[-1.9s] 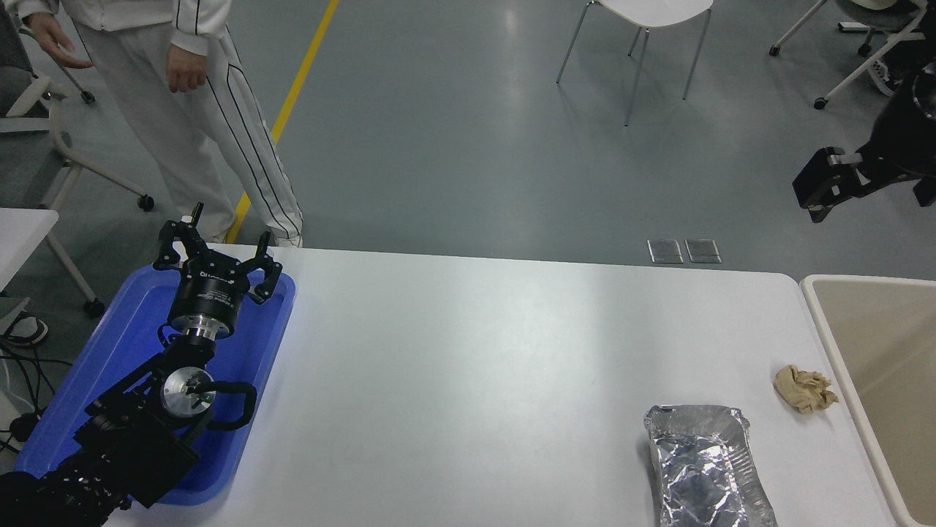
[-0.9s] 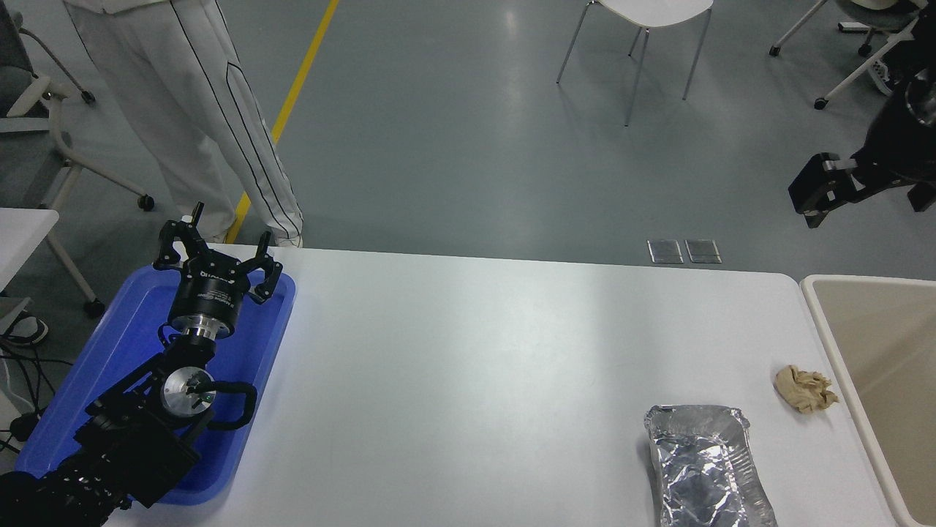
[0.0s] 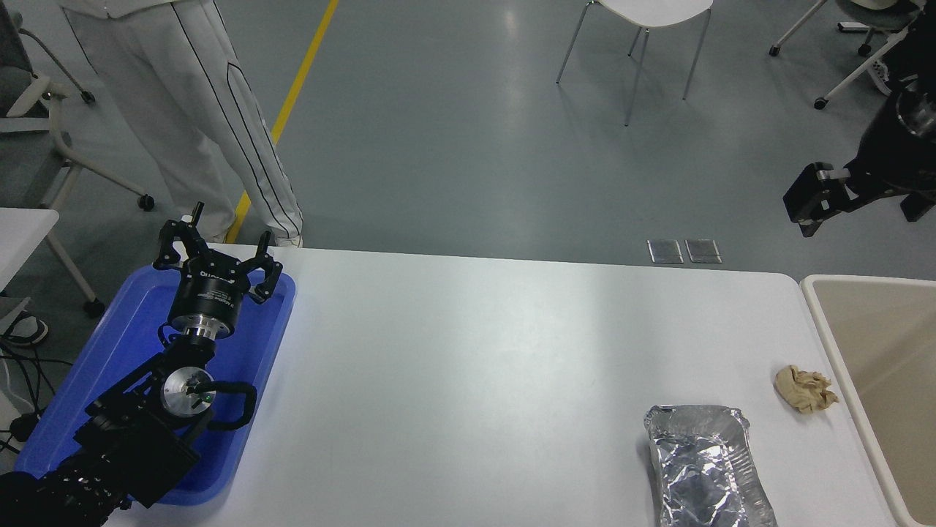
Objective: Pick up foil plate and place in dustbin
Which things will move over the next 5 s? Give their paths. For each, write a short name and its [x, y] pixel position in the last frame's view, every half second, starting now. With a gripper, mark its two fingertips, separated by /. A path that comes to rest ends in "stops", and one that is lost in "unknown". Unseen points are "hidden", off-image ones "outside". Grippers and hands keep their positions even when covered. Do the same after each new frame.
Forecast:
silver foil tray: [709, 476] [709, 476] [709, 476] [709, 476] [709, 476] [709, 476] [709, 476] [714, 470] [721, 455] [730, 391] [740, 324]
robot's right gripper: [817, 227]/[915, 212] [787, 258]/[878, 245] [794, 309]/[882, 305] [781, 405]/[858, 409] [749, 447]/[815, 452] [741, 489]/[800, 492] [760, 499]/[760, 499] [758, 499]/[758, 499] [768, 475]/[768, 475] [794, 432]/[794, 432] [792, 331]/[792, 331]

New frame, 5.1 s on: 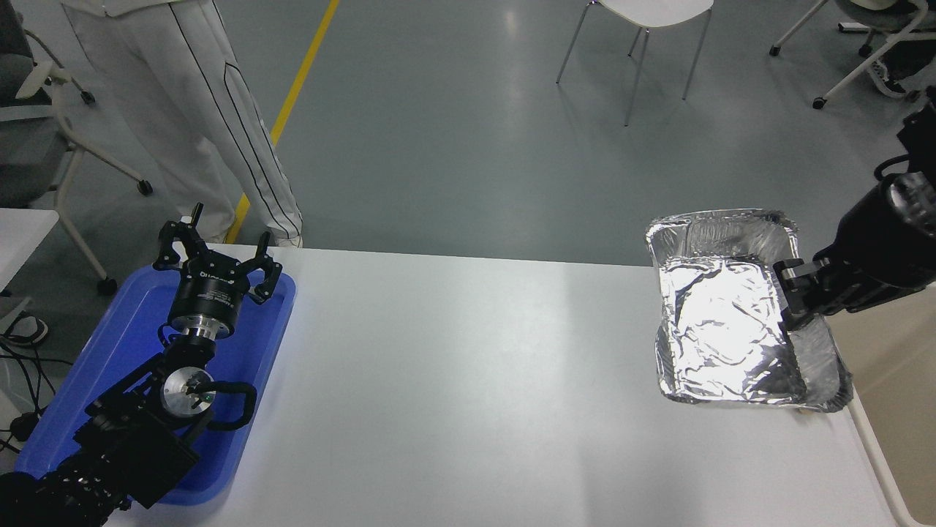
silver foil tray: [741, 310] [778, 306] [872, 320] [925, 363] [935, 382] [935, 380] [935, 375] [933, 400] [898, 454] hidden hidden
robot's right gripper: [796, 323]/[796, 323] [826, 317]/[826, 317] [934, 340]/[934, 340] outside outside outside outside outside outside outside outside

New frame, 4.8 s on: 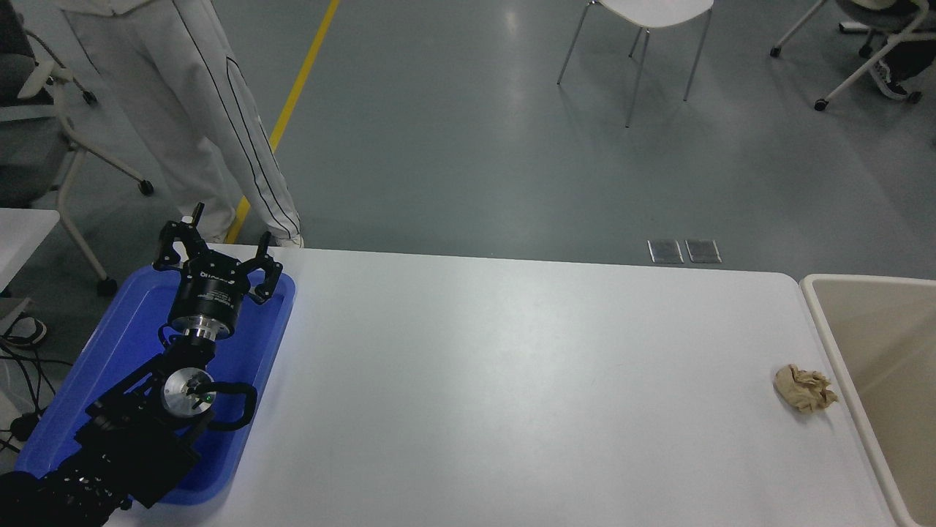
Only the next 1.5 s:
robot's right gripper: outside outside [907, 381]/outside [852, 304]/outside

